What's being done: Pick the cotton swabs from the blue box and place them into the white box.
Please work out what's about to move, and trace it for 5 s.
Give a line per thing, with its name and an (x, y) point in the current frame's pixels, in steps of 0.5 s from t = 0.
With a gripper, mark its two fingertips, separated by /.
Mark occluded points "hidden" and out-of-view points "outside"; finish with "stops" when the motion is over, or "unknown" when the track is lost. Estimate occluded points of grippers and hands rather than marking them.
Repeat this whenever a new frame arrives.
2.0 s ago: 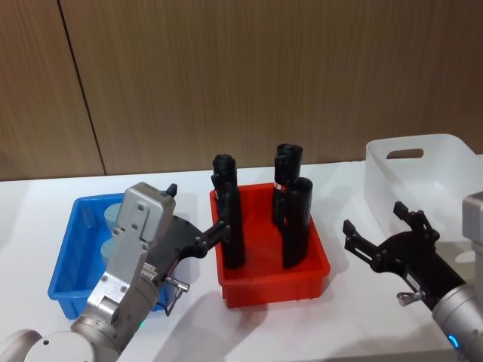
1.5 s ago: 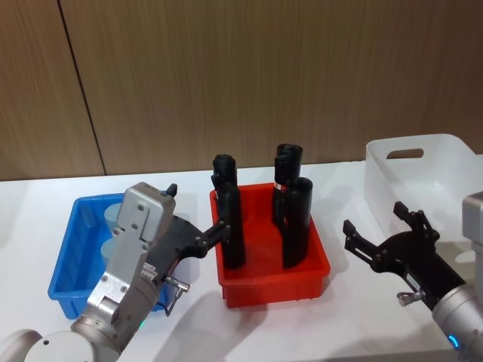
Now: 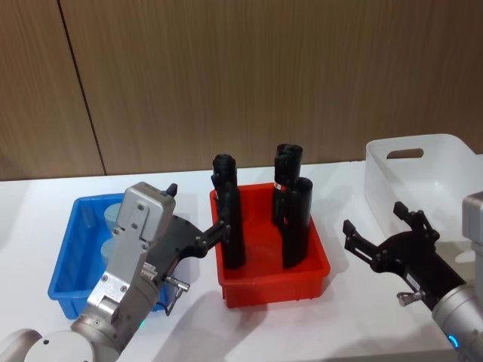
cotton swab jar with blue lid: (119, 261) hidden hidden (119, 261) (119, 261) (119, 261) (122, 256) (126, 247) (130, 239) (156, 207) (205, 190)
robot's left gripper: (181, 183)/(230, 206) (172, 186)/(220, 205) (140, 202)/(188, 213) (112, 223)/(159, 228) (93, 235)/(138, 237) (91, 240)/(135, 241) (101, 236)/(143, 239) (115, 237)/(143, 239) (124, 210)/(152, 216) (153, 176)/(181, 186) (199, 159)/(227, 172)

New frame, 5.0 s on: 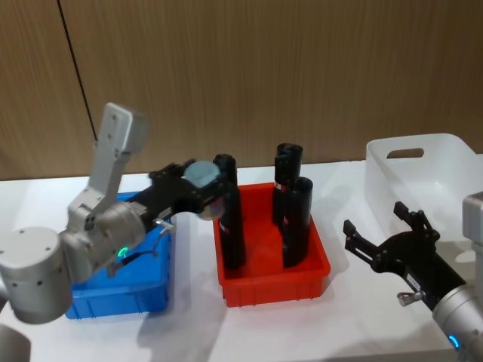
cotton swab jar with blue lid: (205, 190) (244, 185) (282, 181) (315, 177) (318, 176) (320, 176) (322, 175) (324, 174) (320, 175) stops
robot's left gripper: (199, 159)/(227, 172) (260, 152)/(285, 166) (302, 145)/(325, 159) (315, 143)/(338, 157) (319, 142)/(342, 156) (320, 142)/(343, 156) (320, 142)/(343, 156) (320, 142)/(343, 156) (320, 142)/(343, 156) (318, 141)/(345, 158) (314, 139)/(348, 160)
robot's right gripper: (353, 219)/(402, 201) (353, 219)/(402, 201) (353, 219)/(402, 201) (342, 224)/(388, 204) (326, 224)/(369, 202) (329, 212)/(371, 190) (326, 198)/(368, 176) (315, 190)/(356, 167) (311, 185)/(340, 167) stops

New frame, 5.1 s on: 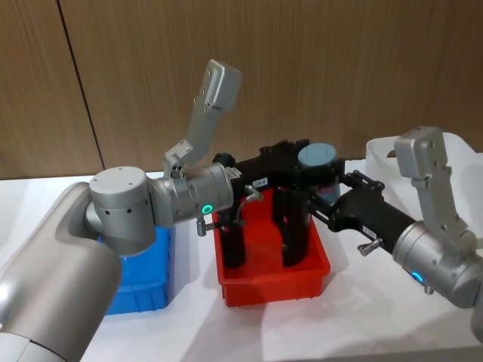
cotton swab jar with blue lid: (319, 175) (353, 173) (409, 166) (455, 170) (470, 203) (470, 245) (471, 245) (472, 245) hidden hidden (472, 245)
robot's left gripper: (314, 139)/(348, 160) (314, 139)/(348, 160) (314, 139)/(348, 160) (314, 139)/(348, 160) (314, 139)/(348, 160) (314, 139)/(348, 160) (314, 139)/(348, 160) (314, 139)/(348, 160) (305, 144)/(339, 165) (269, 158)/(307, 181) (236, 169)/(278, 192)
robot's right gripper: (313, 184)/(339, 167) (345, 179)/(372, 166) (396, 172)/(425, 162) (451, 174)/(481, 168) (465, 179)/outside (464, 181)/outside (468, 180)/outside (469, 179)/outside (463, 180)/outside (431, 189)/(478, 180) (395, 202)/(442, 189)

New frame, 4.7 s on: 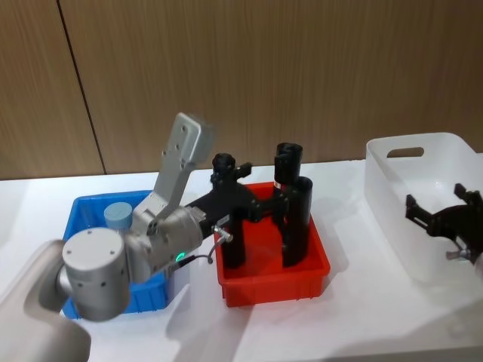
robot's left gripper: (255, 163)/(294, 186) (223, 173)/(266, 196) (192, 181)/(239, 204) (181, 183)/(230, 206) stops
robot's right gripper: (416, 194)/(463, 183) (383, 206)/(430, 192) (355, 218)/(404, 200) (353, 219)/(402, 201) (353, 219)/(402, 201) (346, 218)/(392, 198) (332, 207)/(372, 187) (314, 196)/(349, 178) (301, 192)/(334, 175) (294, 193)/(325, 175) (291, 193)/(321, 175)

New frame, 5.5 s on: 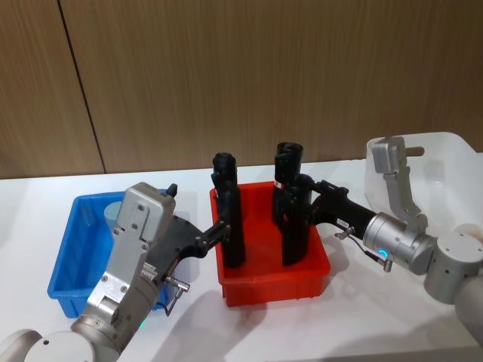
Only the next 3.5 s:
black roll of garbage bags: (297, 220) (297, 207) (310, 168) (351, 130) (398, 126) (433, 139) (424, 186) (412, 189)
robot's right gripper: (292, 188)/(311, 176) (291, 175)/(305, 166) (310, 129)/(324, 122) (357, 86)/(373, 79) (401, 88)/(418, 81) (439, 103)/(456, 97) (448, 113)/(481, 103) (446, 116)/outside

